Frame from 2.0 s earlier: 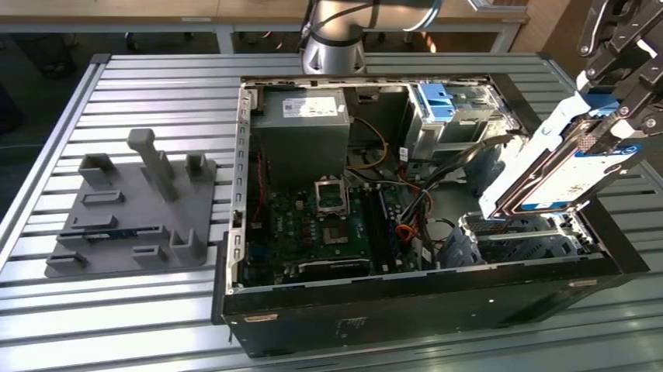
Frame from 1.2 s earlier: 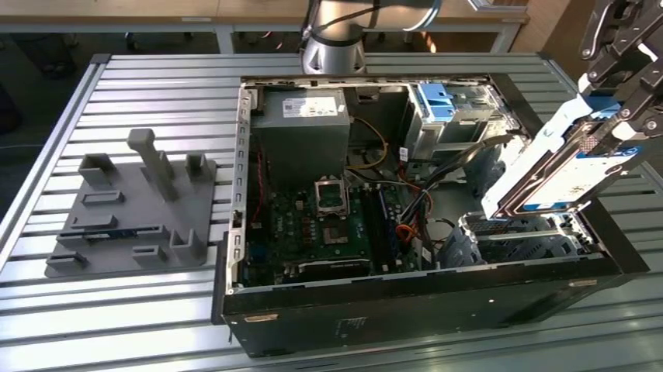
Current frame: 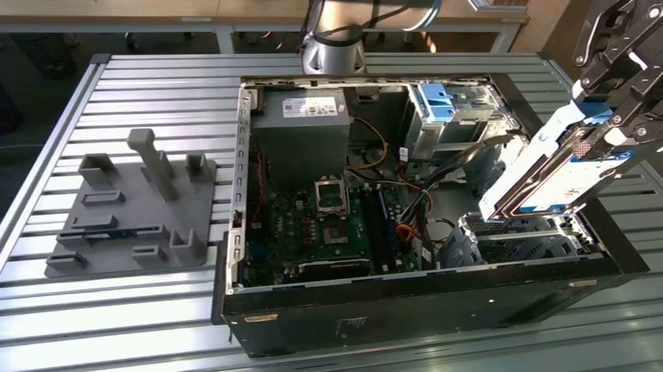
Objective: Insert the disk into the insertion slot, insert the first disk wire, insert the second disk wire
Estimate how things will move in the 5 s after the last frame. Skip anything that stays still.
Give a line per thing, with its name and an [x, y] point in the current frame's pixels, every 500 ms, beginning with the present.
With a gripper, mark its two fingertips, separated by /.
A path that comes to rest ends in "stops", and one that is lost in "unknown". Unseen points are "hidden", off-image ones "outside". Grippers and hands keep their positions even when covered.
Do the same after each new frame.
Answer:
hard disk in blue caddy: [567, 167] [565, 169] [563, 171] [561, 172] [560, 173] [558, 175] [557, 176] [555, 177] [553, 179] stops
gripper: [566, 127]/[582, 151] [563, 130]/[580, 154] [563, 131]/[579, 155] [562, 131]/[578, 154] [559, 133]/[575, 157] [557, 136]/[573, 160] [555, 138]/[571, 162] [553, 140]/[569, 164] [552, 142]/[567, 166] stops

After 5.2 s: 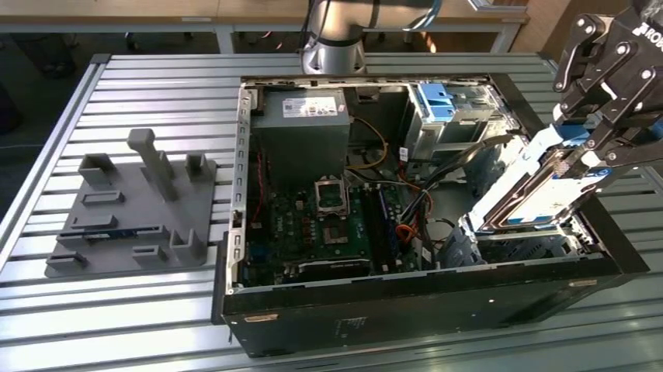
hard disk in blue caddy: [550, 183] [549, 184] [547, 186] [544, 189] [542, 191] [538, 195] [535, 199] [531, 203] [527, 207] [519, 215] [507, 227]
gripper: [548, 147]/[563, 171] [546, 149]/[560, 173] [544, 152]/[558, 175] [541, 155]/[555, 179] [538, 159]/[552, 183] [535, 164]/[548, 187] [531, 168]/[544, 192] [527, 174]/[540, 197] [523, 180]/[535, 203] [519, 185]/[531, 208] [517, 179]/[535, 214]

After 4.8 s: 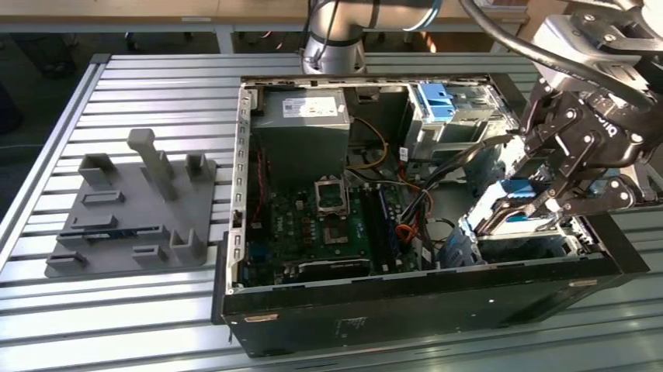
hard disk in blue caddy: [514, 220] [496, 238] stops
gripper: [518, 183]/[532, 211] [515, 174]/[538, 218] [515, 174]/[538, 218] [515, 174]/[538, 218] [515, 174]/[538, 217] [517, 174]/[541, 216] [519, 168]/[543, 208] [527, 162]/[551, 201] [543, 162]/[568, 200] [547, 164]/[572, 202] [547, 166]/[572, 203]

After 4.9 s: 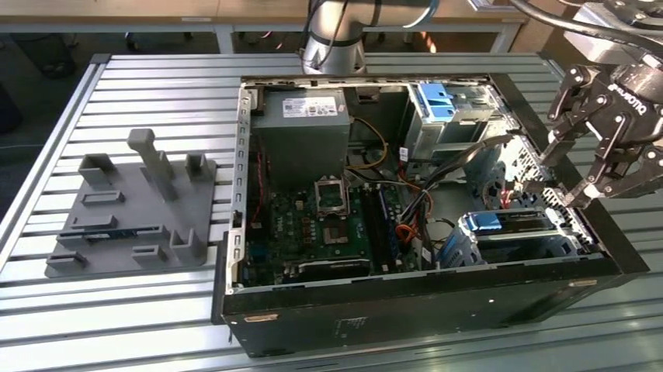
gripper: [547, 167]/[572, 204] [544, 165]/[569, 200] [540, 163]/[564, 196] [540, 170]/[558, 193] [535, 166]/[549, 185] [533, 165]/[547, 183] [533, 166]/[548, 182] [535, 171]/[551, 186] [535, 176]/[551, 191] stops

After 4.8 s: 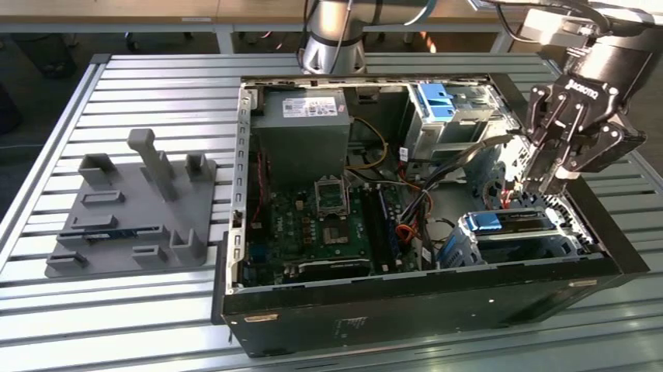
gripper: [533, 179]/[549, 194] [532, 181]/[548, 195] [532, 181]/[548, 196] [531, 182]/[547, 196] [532, 182]/[547, 196] [536, 188]/[541, 193] [536, 190]/[539, 193] stops

